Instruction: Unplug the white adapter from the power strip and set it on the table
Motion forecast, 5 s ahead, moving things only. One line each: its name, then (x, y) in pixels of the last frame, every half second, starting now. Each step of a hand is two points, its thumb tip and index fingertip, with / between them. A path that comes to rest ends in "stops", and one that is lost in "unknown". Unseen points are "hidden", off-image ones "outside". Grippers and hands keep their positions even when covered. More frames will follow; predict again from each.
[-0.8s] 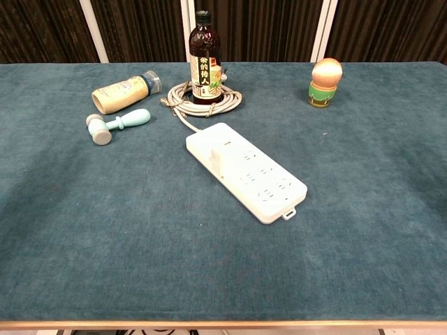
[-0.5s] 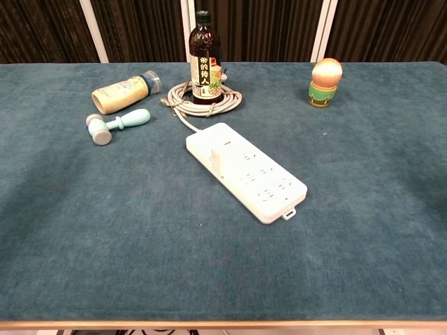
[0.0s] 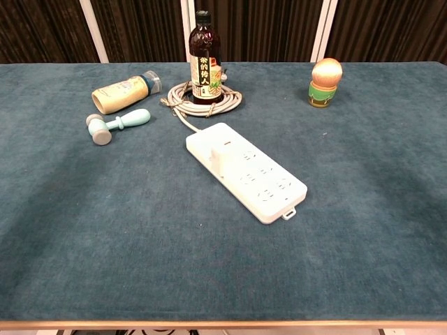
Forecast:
left robot hand: outside (42, 124)/(80, 15) (142, 141)/(184, 45) (186, 154)/(231, 69) (200, 163)/(246, 81) (211, 171)/(255, 97) (223, 181)/(264, 117) (225, 180)/(258, 134) (223, 182)/(252, 148) (222, 180)/(250, 153) (223, 179)/(250, 155)
right robot hand: outside (427, 183)/(366, 121) (333, 231)/(275, 191) (289, 233)/(240, 200) (285, 223)/(240, 192) (288, 219)/(246, 193) (291, 216)/(251, 195) (292, 218)/(253, 195) (295, 218)/(255, 195) (299, 216)/(259, 194) (300, 216)/(260, 193)

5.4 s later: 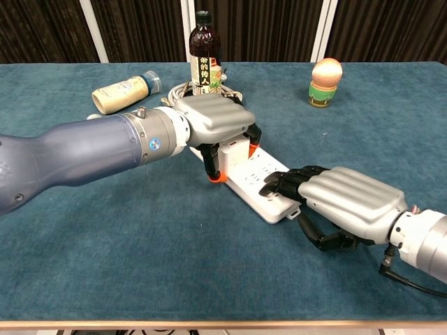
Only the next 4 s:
white adapter: (233, 155) (236, 154) (235, 153) (232, 152) (238, 143) (207, 117) (159, 119) (126, 139) (124, 144)
left robot hand: (225, 179)/(250, 155) (228, 178)/(252, 153) (227, 178)/(252, 152) (227, 177)/(249, 150) (235, 168)/(256, 140) (205, 144)/(225, 115) (159, 145)/(179, 116) (122, 157)/(145, 126) (113, 151)/(142, 114)
right robot hand: (301, 217)/(261, 193) (300, 218)/(261, 193) (298, 219)/(259, 194) (296, 221)/(257, 197) (296, 223)/(258, 198) (303, 190)/(262, 158) (324, 153)/(280, 115) (355, 132)/(310, 92) (365, 128)/(319, 87)

